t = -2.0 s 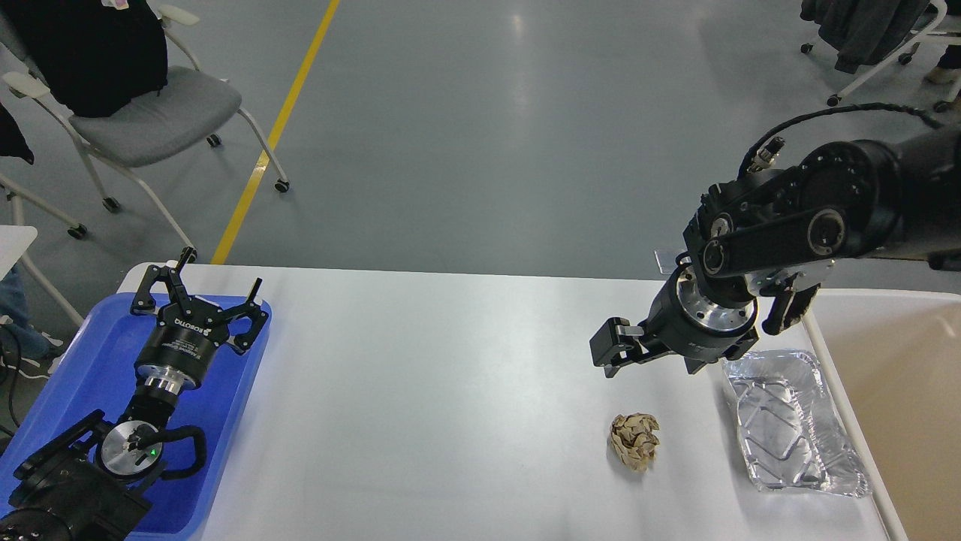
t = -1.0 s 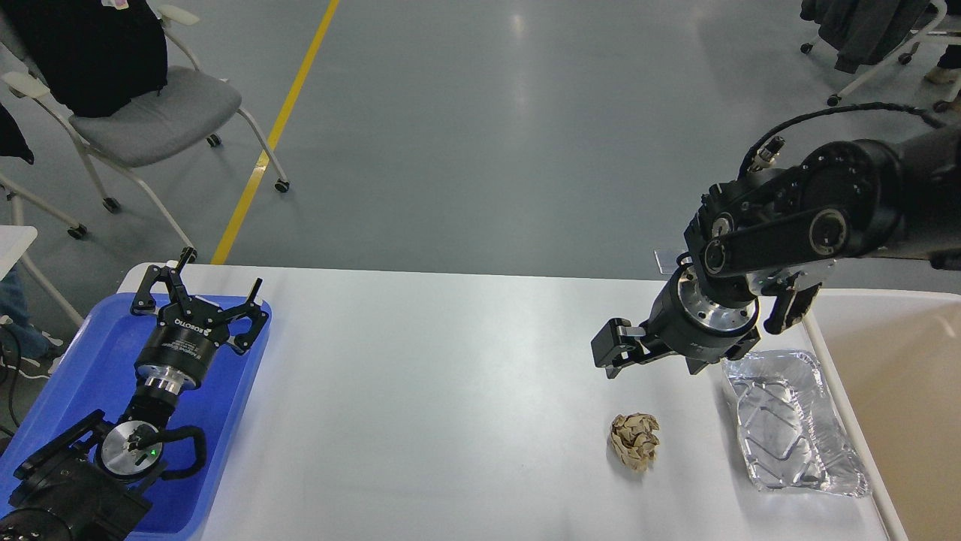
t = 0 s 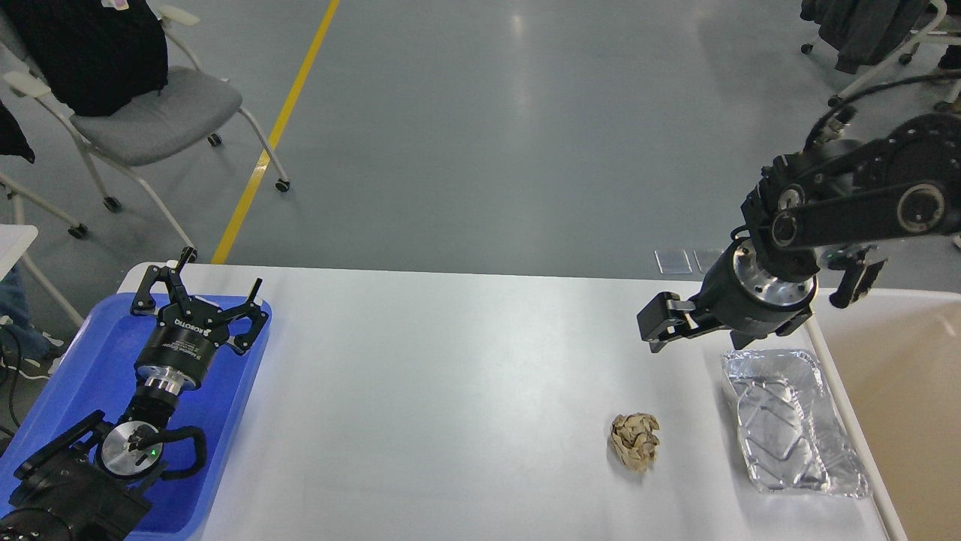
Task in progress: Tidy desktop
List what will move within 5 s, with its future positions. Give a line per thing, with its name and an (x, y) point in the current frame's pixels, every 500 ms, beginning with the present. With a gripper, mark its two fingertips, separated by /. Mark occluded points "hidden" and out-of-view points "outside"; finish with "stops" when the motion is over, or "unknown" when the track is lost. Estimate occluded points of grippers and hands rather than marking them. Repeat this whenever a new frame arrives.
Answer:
aluminum foil tray: (791, 421) (791, 421) (791, 421) (791, 421) (791, 421) (791, 421) (794, 421) (808, 416) (816, 385) (825, 353) (872, 288)
robot's right gripper: (645, 331)/(719, 332) (780, 337)/(857, 341) (827, 368)/(901, 378) (828, 392)/(898, 400) (803, 408)/(870, 413) (805, 405)/(867, 409) (823, 406)/(825, 406) (819, 413)/(819, 413) (819, 399)/(819, 399) (850, 342)/(850, 342) (898, 277)/(898, 277)

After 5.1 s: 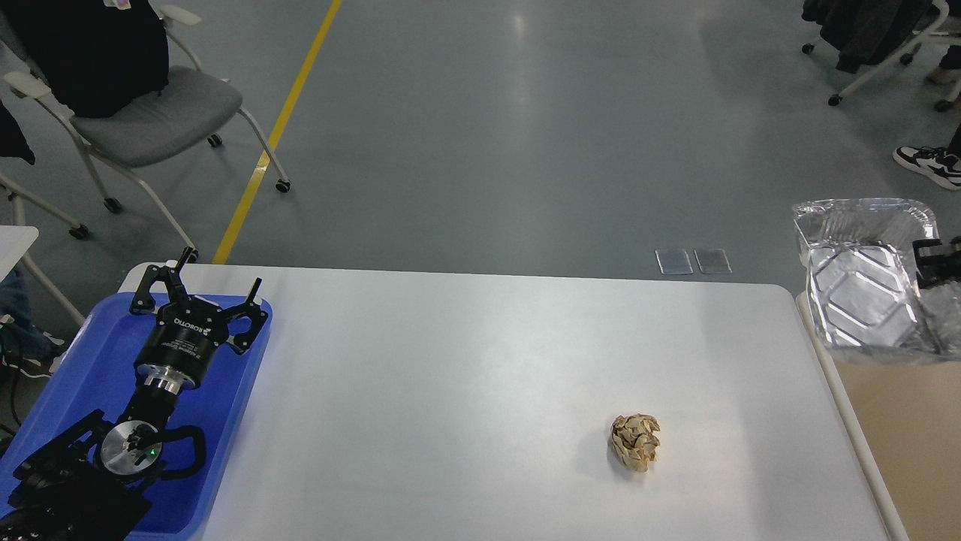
aluminum foil tray: (878, 280) (936, 225) hidden hidden hidden (951, 389) (908, 445) hidden hidden hidden hidden
robot's right gripper: (905, 268)/(905, 268) outside outside outside outside outside outside outside outside (957, 141)/outside (859, 115)/(911, 161)

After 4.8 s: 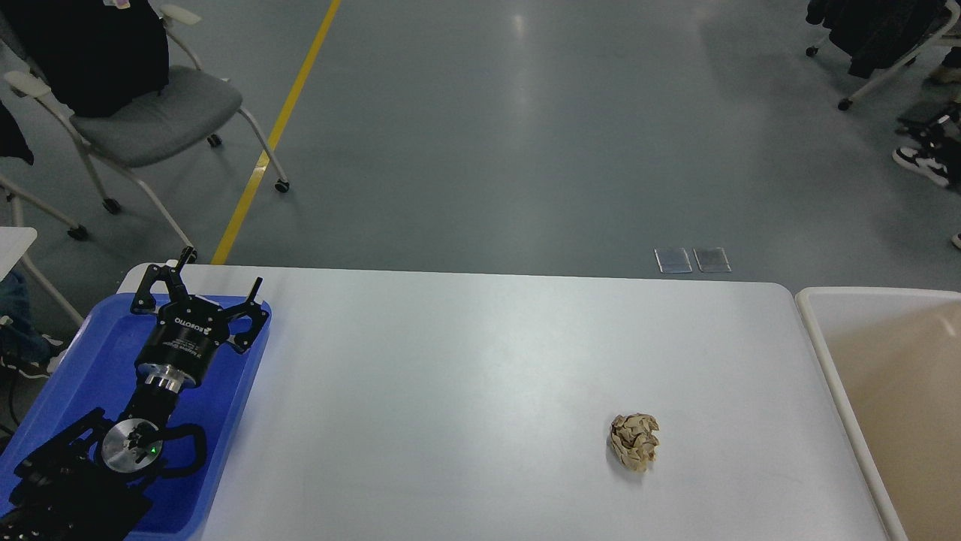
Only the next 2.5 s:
robot's right gripper: (914, 112)/(957, 166) (771, 115)/(829, 154) (625, 158)/(695, 174) (573, 236)/(645, 237) (600, 301)/(673, 296) (634, 331)/(710, 324)

